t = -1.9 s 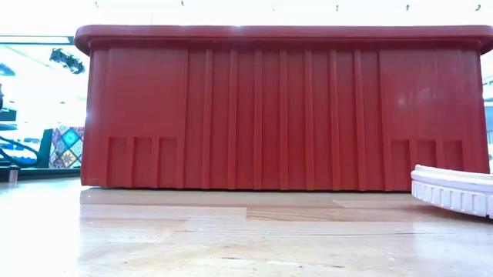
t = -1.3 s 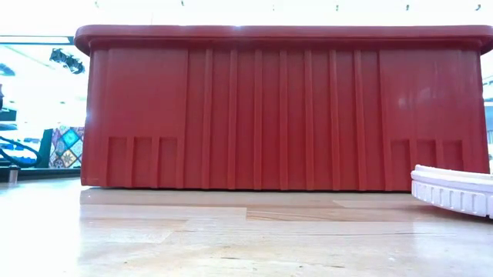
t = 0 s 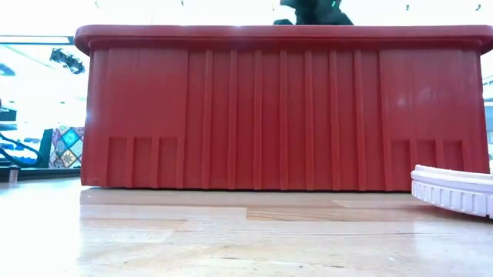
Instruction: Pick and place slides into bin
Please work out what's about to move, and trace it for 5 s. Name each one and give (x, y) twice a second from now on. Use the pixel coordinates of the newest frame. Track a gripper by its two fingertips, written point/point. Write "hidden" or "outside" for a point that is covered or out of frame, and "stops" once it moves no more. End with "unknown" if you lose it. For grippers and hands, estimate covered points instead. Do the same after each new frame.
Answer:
left gripper: outside outside (193, 23)/(200, 6) (197, 16)/(201, 8) (200, 11)/(201, 9) (201, 11)/(202, 9) (202, 11)/(203, 9) (203, 20)/(207, 16) (212, 63)/(226, 55) (222, 97)/(237, 91) (234, 122)/(247, 117)
right gripper: (304, 68)/(281, 62) (302, 104)/(279, 99) (291, 140)/(273, 135) (287, 142)/(275, 138) (285, 142)/(276, 138) (284, 139)/(275, 135) stops

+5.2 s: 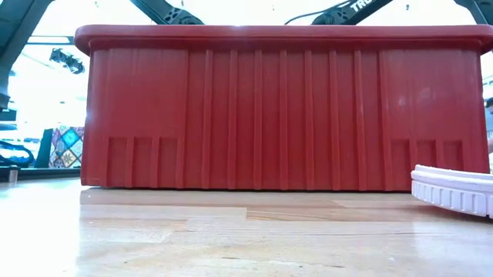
left gripper: (239, 132)/(251, 127) (239, 134)/(251, 129) (237, 142)/(249, 136) (235, 151)/(245, 147) (236, 146)/(243, 142) (237, 126)/(245, 123) (230, 133)/(237, 130) (230, 131)/(237, 128) (238, 120)/(249, 116) (240, 105)/(253, 100) (232, 82)/(247, 76)
right gripper: (283, 135)/(274, 132) (286, 128)/(276, 124) (288, 136)/(279, 132) (292, 133)/(283, 129) (294, 123)/(285, 119) (294, 131)/(285, 128) (301, 140)/(291, 136) (301, 140)/(292, 136) (303, 140)/(291, 136) (307, 127)/(292, 123) (315, 95)/(297, 89)

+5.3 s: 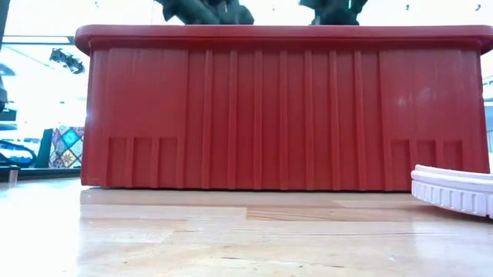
left gripper: (227, 68)/(243, 62) (217, 64)/(233, 58) (208, 61)/(223, 54) (204, 70)/(219, 64) (208, 90)/(223, 84) (209, 95)/(224, 90) (215, 107)/(230, 101) (225, 130)/(240, 125) (228, 151)/(240, 146) (225, 158)/(233, 155) (236, 140)/(243, 137)
right gripper: (320, 75)/(300, 69) (315, 95)/(295, 89) (309, 114)/(290, 109) (304, 133)/(285, 127) (300, 144)/(285, 139) (298, 148)/(287, 144) (297, 148)/(288, 144) (305, 154)/(296, 150) (308, 157)/(299, 153) (305, 149)/(296, 145) (308, 156)/(299, 152)

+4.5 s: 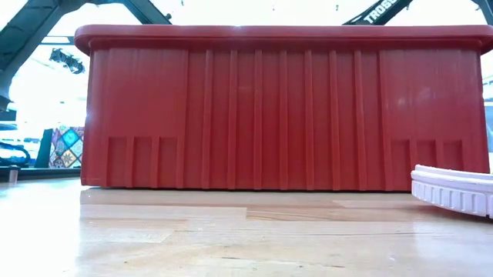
left gripper: (225, 158)/(233, 155) (236, 140)/(243, 137) (230, 151)/(237, 148) (230, 150)/(237, 147) (232, 146)/(239, 143) (232, 146)/(240, 143) (232, 145)/(239, 142) (233, 140)/(240, 137) (234, 139)/(241, 136) (235, 138)/(242, 135) (233, 143)/(241, 139)
right gripper: (305, 149)/(296, 145) (308, 156)/(299, 152) (305, 151)/(296, 147) (307, 152)/(297, 148) (308, 155)/(298, 151) (306, 154)/(297, 150) (302, 154)/(293, 150) (299, 155)/(290, 152) (298, 154)/(289, 150) (296, 150)/(287, 146) (295, 145)/(285, 142)

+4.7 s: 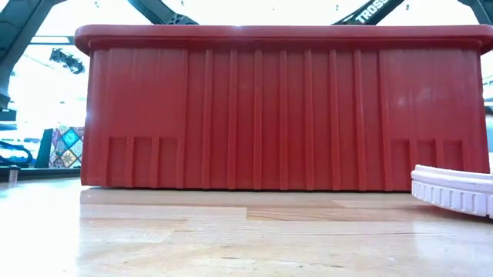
left gripper: (235, 138)/(243, 135) (232, 145)/(239, 142) (229, 152)/(237, 149) (227, 160)/(235, 157) (223, 162)/(234, 157) (220, 141)/(235, 136) (218, 96)/(233, 91) (214, 54)/(226, 48) (213, 26)/(219, 21) outside outside
right gripper: (295, 148)/(286, 144) (295, 144)/(285, 140) (296, 143)/(287, 139) (300, 146)/(291, 142) (303, 146)/(290, 142) (305, 135)/(287, 129) (307, 95)/(288, 89) (310, 62)/(291, 55) outside outside outside

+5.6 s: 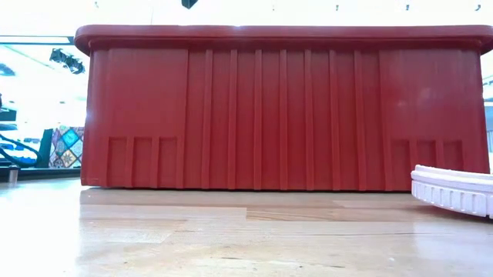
pale pink slide sandal: (464, 192) (464, 192) (473, 159) (472, 67) (462, 0) hidden hidden hidden hidden hidden (320, 0)

